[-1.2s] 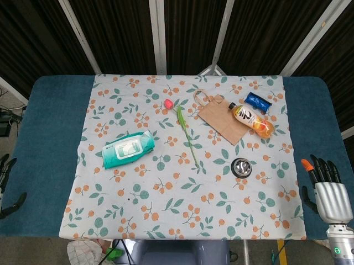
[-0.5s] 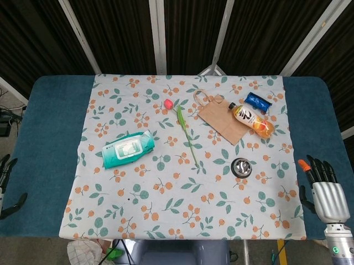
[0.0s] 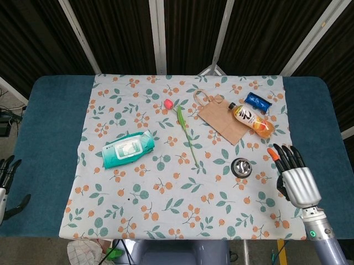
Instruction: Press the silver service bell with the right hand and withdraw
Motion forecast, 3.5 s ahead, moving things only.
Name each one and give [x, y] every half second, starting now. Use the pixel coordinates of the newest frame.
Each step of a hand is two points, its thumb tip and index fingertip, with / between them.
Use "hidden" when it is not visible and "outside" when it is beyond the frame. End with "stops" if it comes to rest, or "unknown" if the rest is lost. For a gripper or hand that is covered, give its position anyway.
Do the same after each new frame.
left robot hand: [29, 195]/[20, 160] [26, 194]/[15, 159] [23, 194]/[11, 159] [23, 195]/[11, 160] [24, 195]/[12, 161] [22, 196]/[11, 161] [21, 197]/[9, 162] [20, 197]/[8, 162]
right robot hand: [281, 176]/[269, 149] [245, 168]/[231, 146] [230, 164]/[217, 145] [230, 165]/[217, 146] [231, 167]/[218, 150] [234, 164]/[221, 147] [264, 161]/[253, 137] [300, 182]/[294, 153]

